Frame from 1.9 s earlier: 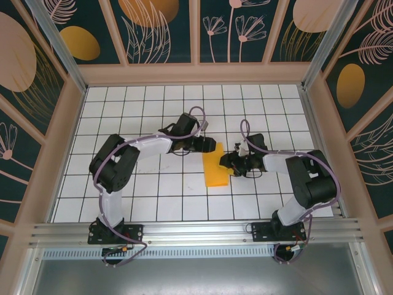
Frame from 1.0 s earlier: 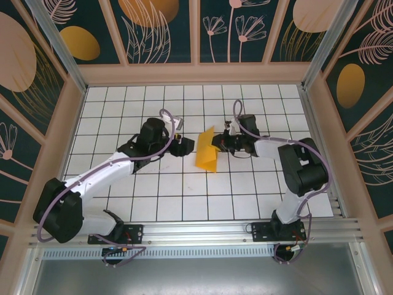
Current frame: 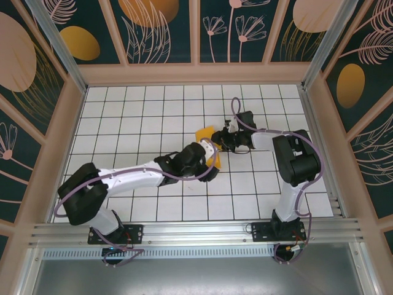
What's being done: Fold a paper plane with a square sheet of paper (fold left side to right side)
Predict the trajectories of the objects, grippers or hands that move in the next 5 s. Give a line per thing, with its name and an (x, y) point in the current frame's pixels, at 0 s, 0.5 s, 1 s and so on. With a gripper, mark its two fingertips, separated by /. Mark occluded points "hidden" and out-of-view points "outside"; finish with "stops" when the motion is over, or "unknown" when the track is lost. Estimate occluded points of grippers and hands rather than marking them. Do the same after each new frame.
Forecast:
robot's left gripper: (203, 158)/(215, 168) (207, 157)/(222, 170) (203, 157)/(219, 171) (207, 157)/(216, 165) (212, 161)/(214, 163) (213, 162)/(214, 162) (211, 160)/(212, 160) (210, 161)/(211, 161) (208, 159)/(209, 159) (207, 157)/(207, 157) (203, 156)/(203, 156)
robot's right gripper: (209, 141)/(212, 144) (208, 140)/(211, 143) (206, 140)/(209, 143) (206, 141)/(209, 144) (206, 141)/(209, 144) (207, 142)/(209, 145) (207, 133)/(215, 142) (221, 143)/(225, 148) (221, 161)/(221, 161) (218, 163)/(219, 163) (218, 163)/(219, 163)

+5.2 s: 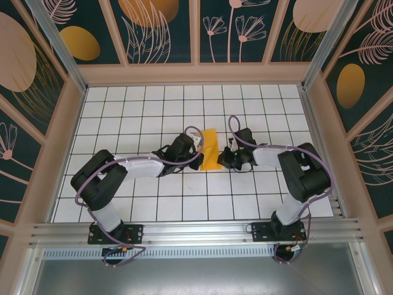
robot's right gripper: (218, 163)/(218, 163) (218, 163)/(218, 163) (218, 163)/(218, 163) (218, 163)/(218, 163) (218, 163)/(218, 163) (218, 161)/(219, 162) (207, 148)/(207, 148) (206, 152)/(206, 152) stops

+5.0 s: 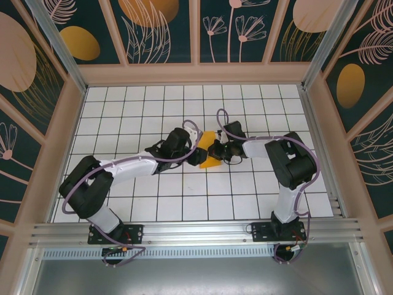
robot's left gripper: (199, 150)/(206, 153) (202, 163)/(209, 166) (203, 164)/(209, 167) (203, 167)/(208, 168) (203, 167)/(205, 168) stops
robot's right gripper: (208, 154)/(208, 155) (208, 155)/(208, 155) (208, 155)/(208, 155) (208, 154)/(208, 154) (212, 153)/(212, 153) (206, 160)/(206, 160) (207, 159)/(207, 159) (214, 151)/(214, 151) (221, 145)/(221, 145) (210, 150)/(210, 150) (212, 152)/(212, 152)

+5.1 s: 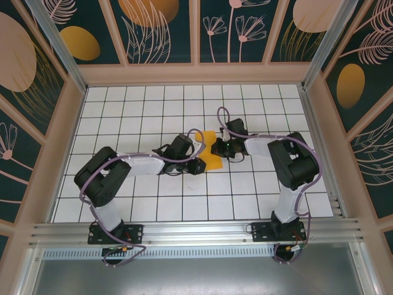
orange sheet of paper: (209, 151) (209, 151) (209, 151) (209, 151) (209, 151) (209, 151) (209, 151) (209, 150) (208, 147) (214, 122) (209, 106)
robot's left gripper: (203, 167)/(205, 168) (208, 165)/(211, 166) (207, 168)/(209, 169) (203, 172)/(205, 173) (194, 167)/(198, 168) (194, 154)/(203, 155) (201, 152)/(202, 152) (199, 151)/(199, 151) (191, 152)/(199, 151) (173, 129)/(187, 129) (189, 122)/(194, 127)
robot's right gripper: (212, 152)/(212, 152) (212, 152)/(212, 152) (212, 152)/(212, 152) (212, 152)/(212, 152) (211, 150)/(214, 151) (216, 139)/(223, 142) (216, 152)/(223, 155) (210, 150)/(216, 154) (208, 147)/(208, 147) (220, 120)/(220, 120) (212, 109)/(212, 109)

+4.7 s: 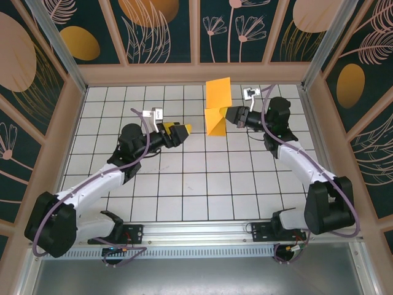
orange sheet of paper: (217, 106) (204, 105) (203, 108) (201, 110) (197, 120) (193, 130) (193, 140) (201, 149) stops
robot's left gripper: (180, 124)/(190, 126) (194, 125)/(196, 131) (196, 127)/(197, 129) (197, 129)/(197, 129) (190, 128)/(190, 128) (183, 138)/(184, 138) (189, 155)/(189, 155) (202, 159)/(207, 161) (206, 149)/(219, 151) (169, 139)/(184, 134) (165, 141)/(180, 135)
robot's right gripper: (221, 110)/(221, 110) (207, 110)/(208, 110) (204, 112)/(204, 112) (205, 114)/(205, 114) (248, 107)/(258, 111) (271, 124)/(287, 135) (268, 131)/(285, 142) (266, 132)/(282, 143) (254, 137)/(269, 148) (213, 136)/(232, 141) (201, 133)/(219, 138)

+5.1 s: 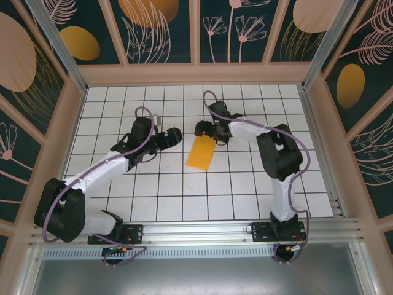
robot's left gripper: (165, 141)/(180, 135) (164, 142)/(179, 136) (171, 150)/(184, 145) (176, 155)/(188, 150) (181, 156)/(191, 151) (185, 154)/(195, 149) (189, 153)/(198, 149) (193, 154)/(199, 152) (196, 155)/(197, 154) stops
robot's right gripper: (199, 133)/(217, 137) (192, 132)/(210, 135) (199, 128)/(212, 131) (196, 134)/(209, 137) (203, 137)/(210, 138) (206, 137)/(211, 139) (205, 137)/(210, 139) (205, 137)/(210, 139) (203, 136)/(211, 138) (210, 141)/(222, 137) (197, 181)/(210, 168)

